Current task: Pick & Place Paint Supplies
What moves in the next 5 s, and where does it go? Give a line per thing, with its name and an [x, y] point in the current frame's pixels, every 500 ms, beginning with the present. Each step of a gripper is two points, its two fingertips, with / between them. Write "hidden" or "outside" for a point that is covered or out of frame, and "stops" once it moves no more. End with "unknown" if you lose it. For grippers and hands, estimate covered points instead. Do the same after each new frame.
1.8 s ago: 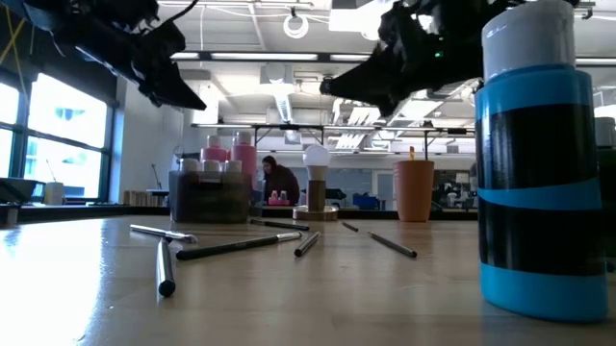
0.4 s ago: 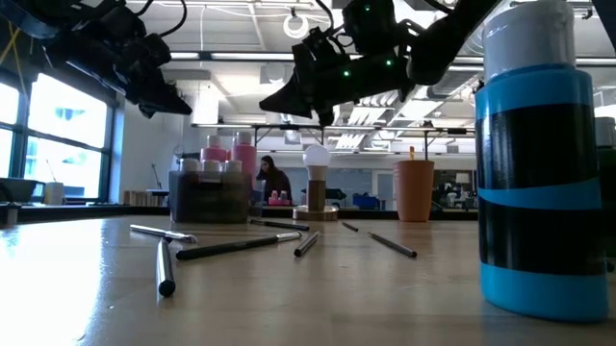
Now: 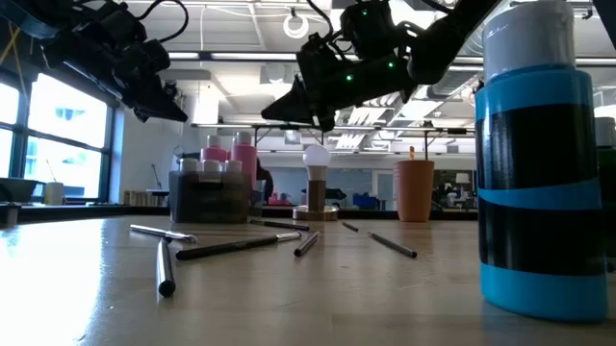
robot's left gripper: [187, 119]/[187, 119] [188, 118]/[188, 118] [203, 96]/[203, 96] [231, 109]/[231, 108] [237, 119]/[240, 114] [248, 126]/[251, 124] [251, 114]/[254, 110] [249, 117]/[251, 114] [251, 118]/[251, 118] [242, 150]/[242, 150] [250, 159]/[250, 159]
robot's right gripper: [265, 109]/[265, 109] [297, 101]/[297, 101] [365, 75]/[365, 75] [395, 101]/[395, 102] [409, 118]/[409, 118] [411, 105]/[411, 106] stops

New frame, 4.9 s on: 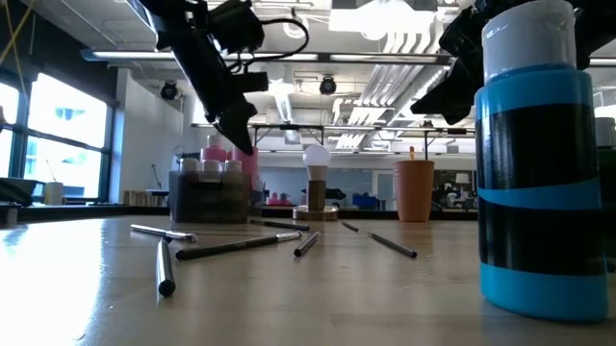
robot's left gripper: [251, 155]/[251, 155] [240, 164]/[240, 164] [245, 168]/[245, 168] [247, 171]/[247, 171] [252, 174]/[252, 174] [249, 177]/[249, 177] [259, 174]/[259, 174] [281, 123]/[281, 123] [266, 120]/[266, 120] [273, 72]/[273, 72] [298, 32]/[298, 32]

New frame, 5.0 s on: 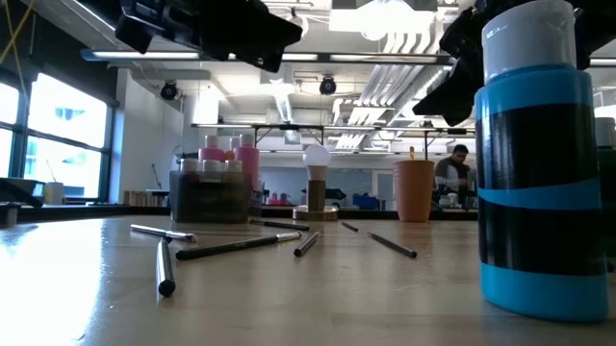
robot's left gripper: [298, 32]/[298, 32] [364, 42]/[360, 36] [406, 36]/outside [440, 73]/[409, 29] [505, 56]/outside [504, 57]/outside [505, 57]/outside [506, 59]/outside [511, 63]/outside [547, 60]/outside [580, 59]/outside
robot's right gripper: [415, 109]/[415, 109] [426, 71]/[426, 72] [423, 75]/[422, 75] [419, 80]/[419, 81] stops

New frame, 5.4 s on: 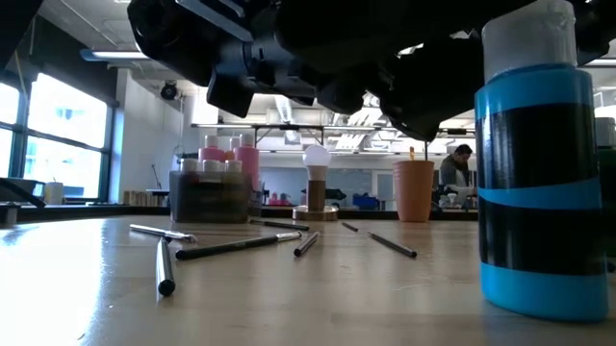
blue paint bottle with black tape: [539, 169] [539, 169] [539, 169] [539, 169] [539, 169] [539, 169] [539, 169] [539, 169] [539, 169] [539, 169] [529, 161]
robot's left gripper: [584, 46]/outside [585, 43]/outside [578, 38]/outside [580, 46]/outside [581, 39]/outside [578, 35]/outside [577, 43]/outside [574, 48]/outside [567, 57]/[547, 3] [566, 56]/[548, 6] [565, 65]/[552, 20]

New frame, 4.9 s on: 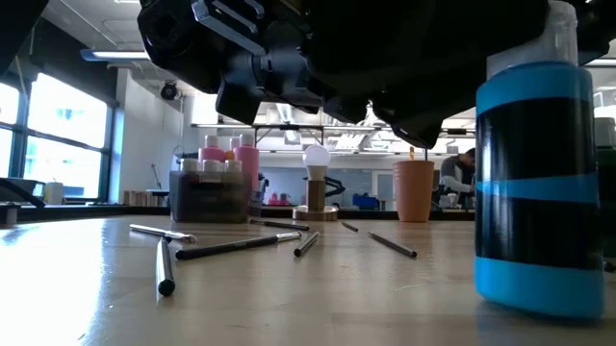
blue paint bottle with black tape: [537, 166] [496, 142] [455, 118] [338, 72] [259, 73] [203, 79] [207, 111] [216, 136] [214, 157] [212, 175] [213, 186]
robot's left gripper: [565, 55]/[552, 14] [561, 70]/[551, 36] [491, 35]/[472, 5] [356, 36]/[340, 19] [276, 42]/[269, 36] [211, 55]/[216, 54] [209, 92]/[217, 92] [218, 117]/[227, 117] [215, 139]/[224, 139] [210, 156]/[220, 157] [210, 158]/[223, 159]

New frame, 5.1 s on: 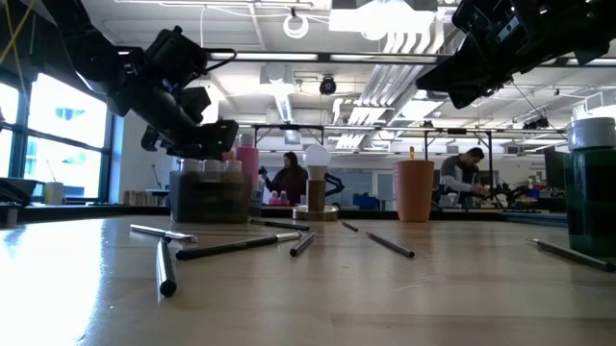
robot's left gripper: [210, 158]/[223, 159] [231, 116]/[242, 113] [258, 92]/[263, 82] [260, 59]/[259, 44] [252, 43]/[247, 25] [251, 52]/[247, 36] [250, 57]/[245, 42] stops
robot's right gripper: [418, 85]/[418, 85] [418, 85]/[418, 85] [418, 85]/[418, 85] [419, 82]/[419, 82] [427, 74]/[427, 74] [456, 68]/[456, 68] [550, 110]/[550, 111] outside outside outside outside

